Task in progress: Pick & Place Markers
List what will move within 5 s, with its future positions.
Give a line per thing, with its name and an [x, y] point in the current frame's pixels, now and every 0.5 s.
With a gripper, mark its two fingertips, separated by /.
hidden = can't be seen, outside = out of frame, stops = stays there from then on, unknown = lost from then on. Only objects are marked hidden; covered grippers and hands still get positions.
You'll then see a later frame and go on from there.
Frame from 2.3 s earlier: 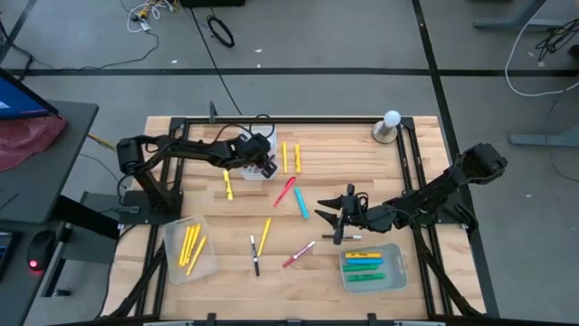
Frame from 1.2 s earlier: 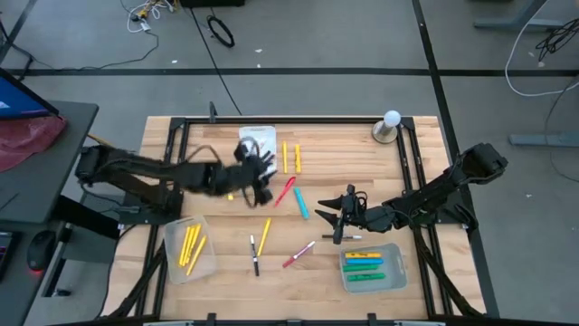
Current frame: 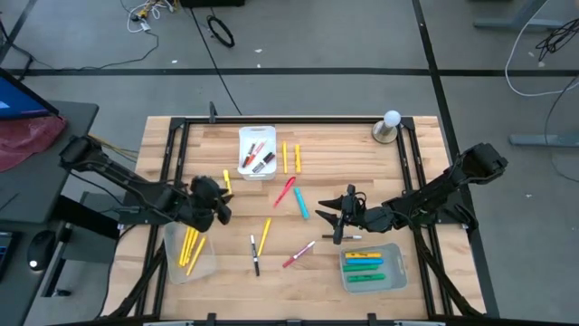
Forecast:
thin yellow pen: [264, 236] [264, 236] [264, 236] [264, 236] [264, 235] [269, 229] [261, 224] [209, 233] [199, 247] [199, 250] hidden
grey marker with black cap: [255, 255] [255, 255] [255, 255] [255, 255] [253, 256] [244, 258] [235, 259] [228, 260] [225, 261] [228, 260] [234, 259]
robot's left gripper: [230, 191]/[234, 195] [260, 224]/[263, 230] [266, 226]/[269, 232] [264, 223]/[270, 233] [265, 223]/[272, 233] [269, 221]/[271, 225] [279, 222]/[280, 224] [204, 229]/[205, 231] [198, 242]/[201, 243] [195, 232]/[204, 237] [238, 219]/[244, 230]

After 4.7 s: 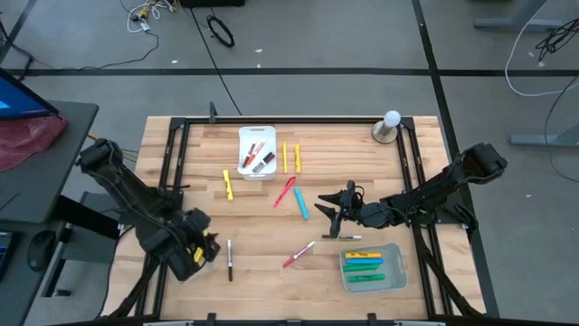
grey marker with black cap: [230, 260] [236, 259] [243, 257] [252, 255] [261, 253] [270, 248] [279, 244] stops
light blue marker: [301, 203] [301, 203] [301, 203] [301, 203] [301, 203] [312, 213] [322, 224] [372, 264] [369, 266] stops
robot's left gripper: [209, 226]/[217, 234] [250, 229]/[252, 238] [257, 203]/[260, 208] stops
robot's right gripper: [315, 204]/[318, 197] [314, 208]/[317, 200] [313, 219]/[314, 210] [301, 223]/[306, 209] [298, 209]/[304, 200] [304, 206]/[306, 204] [326, 226]/[326, 223] [377, 268]/[378, 265] [370, 273]/[371, 266] [361, 277]/[361, 270] [319, 229]/[319, 220]

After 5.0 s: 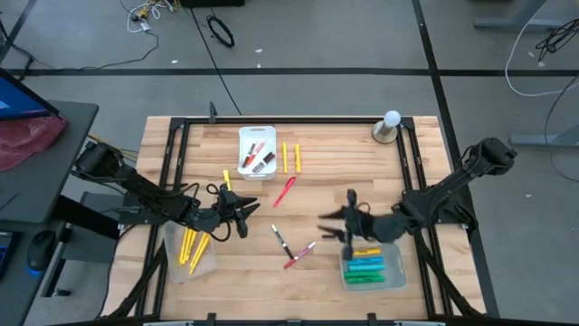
pink-red pen: [284, 192] [284, 192] [284, 192] [284, 192] [285, 194] [276, 208] [228, 238] [199, 243] [192, 243] [198, 240] hidden
robot's left gripper: [258, 199]/[260, 204] [257, 197]/[260, 202] [266, 200]/[269, 205] [276, 196]/[281, 202] [279, 199]/[281, 202] [274, 208]/[275, 210] [204, 244]/[204, 246] [172, 253]/[174, 255] [184, 243]/[188, 245] [200, 236]/[208, 245] [238, 209]/[245, 220]
robot's right gripper: [319, 229]/[319, 220] [301, 199]/[305, 191] [295, 212]/[302, 198] [303, 215]/[308, 202] [304, 214]/[308, 203] [307, 221]/[311, 210] [305, 218]/[309, 207] [304, 218]/[307, 207] [305, 221]/[308, 209] [321, 244]/[320, 231] [325, 239]/[324, 228]

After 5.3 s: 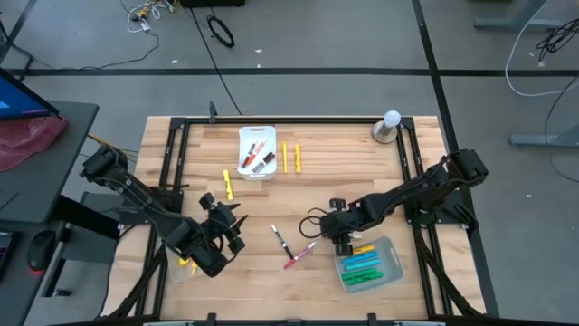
grey-blue plastic bin: [368, 265] [369, 268] [371, 273] stops
thick yellow marker: [357, 251] [360, 254] [363, 257] stops
robot's right gripper: [329, 237]/[328, 228] [369, 236]/[369, 234] [382, 251]/[382, 250] [332, 235]/[332, 231] [323, 242]/[323, 233] [324, 236]/[324, 233] [325, 233]/[325, 233] [314, 243]/[313, 236] [321, 235]/[320, 226] [327, 232]/[327, 223] [350, 227]/[350, 220]

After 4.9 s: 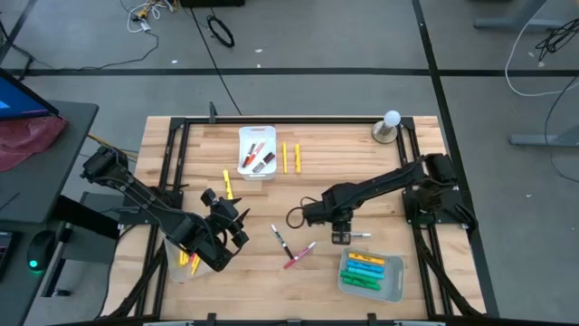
light blue marker: [365, 273] [366, 278] [367, 284] [368, 289] [367, 289] [367, 289] [367, 289] [367, 289] [367, 287] stops
grey marker with brown cap: [351, 235] [351, 235] [351, 235] [351, 235] hidden hidden [325, 218] [321, 209] [316, 203] [296, 200] [261, 162]
thick yellow marker: [366, 258] [365, 263] [364, 267] stops
blue marker: [365, 266] [365, 272] [365, 279] [365, 283] [365, 283] [365, 283] [365, 283] [365, 283] [365, 281] [365, 276] [365, 276]
green marker: [359, 277] [361, 284] [363, 291] [365, 296] [365, 296] [365, 296] [365, 296] [365, 296] [364, 294] stops
green marker: [362, 283] [364, 290] [366, 297] [368, 302] [368, 302] [368, 302] [368, 302] [368, 302] [368, 300] stops
robot's left gripper: [242, 199]/[250, 209] [242, 200]/[250, 210] [242, 200]/[250, 210] [244, 202]/[251, 212] [245, 203]/[252, 213] [245, 203]/[253, 212] [253, 207]/[258, 217] [292, 204]/[293, 216] [309, 208]/[309, 219] [302, 206]/[302, 209] [260, 154]/[261, 156]
robot's right gripper: [341, 225]/[342, 216] [351, 257]/[351, 256] [350, 242]/[350, 240] [381, 259]/[381, 258] [347, 238]/[348, 234] [349, 236]/[349, 231] [309, 213]/[309, 212] [300, 206]/[301, 205] [301, 205]/[301, 204] [301, 210]/[301, 205] [305, 206]/[307, 198]

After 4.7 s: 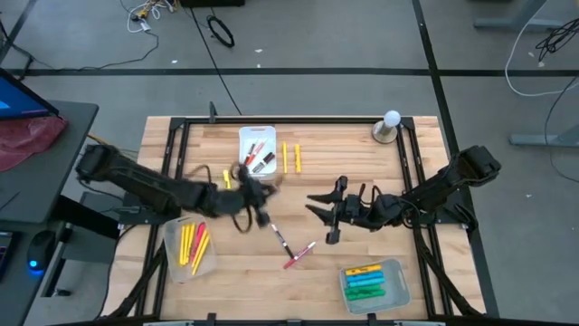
grey marker with black cap: [282, 242] [282, 242] [282, 242] [282, 242] [282, 242] [282, 242] [282, 242] [282, 242] [282, 242] [277, 231] [265, 205]
grey marker with brown cap: [271, 189] [255, 143] [257, 161] [260, 161] stops
robot's left gripper: [280, 186]/[281, 188] [257, 152]/[258, 153] [256, 159]/[258, 160] [255, 161]/[258, 163] [257, 148]/[263, 153] [243, 164]/[249, 172] [258, 219]/[261, 229] [278, 234]/[277, 244] [283, 233]/[279, 245] [277, 238]/[276, 239] [265, 216]/[266, 219]

